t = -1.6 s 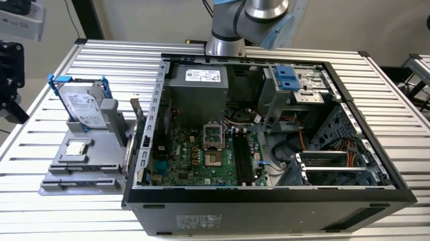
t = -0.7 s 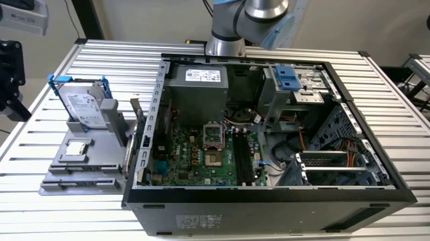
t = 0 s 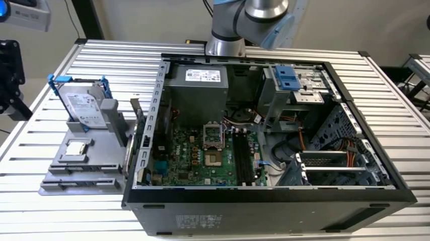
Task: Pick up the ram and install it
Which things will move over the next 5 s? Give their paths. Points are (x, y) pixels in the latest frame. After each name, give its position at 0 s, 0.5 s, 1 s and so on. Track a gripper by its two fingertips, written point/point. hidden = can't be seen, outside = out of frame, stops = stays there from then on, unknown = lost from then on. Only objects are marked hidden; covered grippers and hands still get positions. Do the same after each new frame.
black robot gripper: (30, 114)/(27, 119) (31, 114)/(28, 118) (32, 113)/(28, 118) (32, 113)/(28, 118) (32, 112)/(28, 118) (32, 111)/(28, 120) (33, 108)/(27, 123) (33, 105)/(25, 125) (36, 106)/(27, 128) (38, 109)/(29, 130) (41, 112)/(31, 133)

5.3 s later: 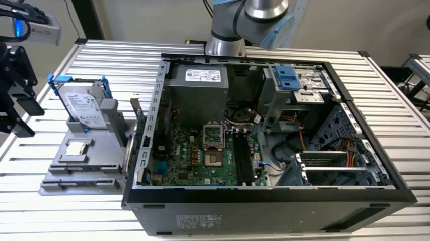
black robot gripper: (42, 113)/(32, 135) (45, 117)/(34, 138) (47, 120)/(37, 140) (50, 123)/(40, 143) (52, 125)/(42, 146) (53, 128)/(44, 148) (55, 131)/(46, 151) (57, 134)/(48, 154) (59, 137)/(50, 158) (62, 141)/(53, 161) (64, 144)/(55, 164)

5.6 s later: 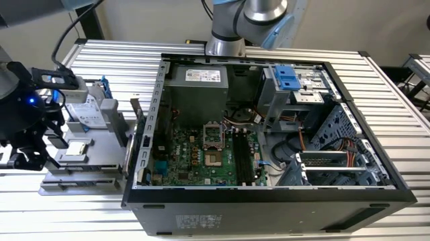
black robot gripper: (67, 147)/(58, 167) (68, 152)/(60, 171) (70, 156)/(61, 175) (72, 159)/(64, 178) (74, 161)/(66, 180) (76, 163)/(68, 182) (77, 166)/(69, 185) (79, 168)/(71, 187) (80, 171)/(73, 190) stops

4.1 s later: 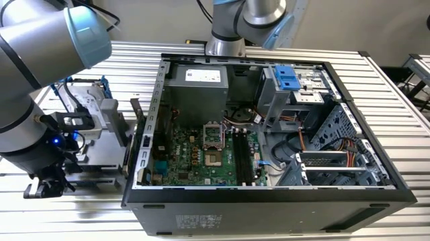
black robot gripper: (81, 171)/(73, 190) (80, 173)/(74, 189) (80, 174)/(74, 187) (79, 175)/(74, 186) (79, 176)/(75, 185) (79, 178)/(75, 185) stops

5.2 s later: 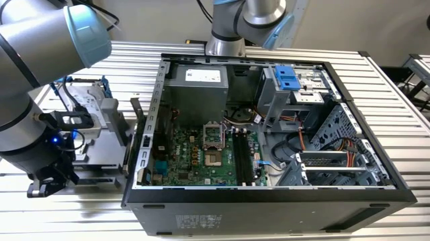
RAM stick: (79, 182) (78, 181) (77, 180) (76, 179) (75, 178) (74, 177) (73, 176) (72, 174) (71, 173) stops
black robot gripper: (77, 180)/(76, 183) (76, 179)/(75, 182) (75, 178)/(74, 181) (75, 177)/(73, 180) (74, 176)/(72, 179) (73, 175)/(71, 178) (72, 173)/(70, 177) (71, 172)/(69, 176) (70, 171)/(68, 175) stops

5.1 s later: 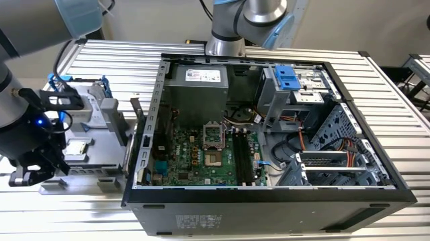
RAM stick: (69, 171) (68, 169) (67, 168) (66, 165) (64, 163) (63, 160) (62, 158) (60, 155) (59, 151) (57, 148) (55, 144)
black robot gripper: (69, 169)/(67, 173) (67, 167)/(65, 171) (65, 165)/(63, 169) (63, 163)/(61, 167) (60, 160)/(58, 164) (58, 158)/(56, 162) (56, 155)/(53, 159) (53, 152)/(50, 156) (50, 148)/(47, 153) (47, 145)/(44, 149) (44, 141)/(40, 146)

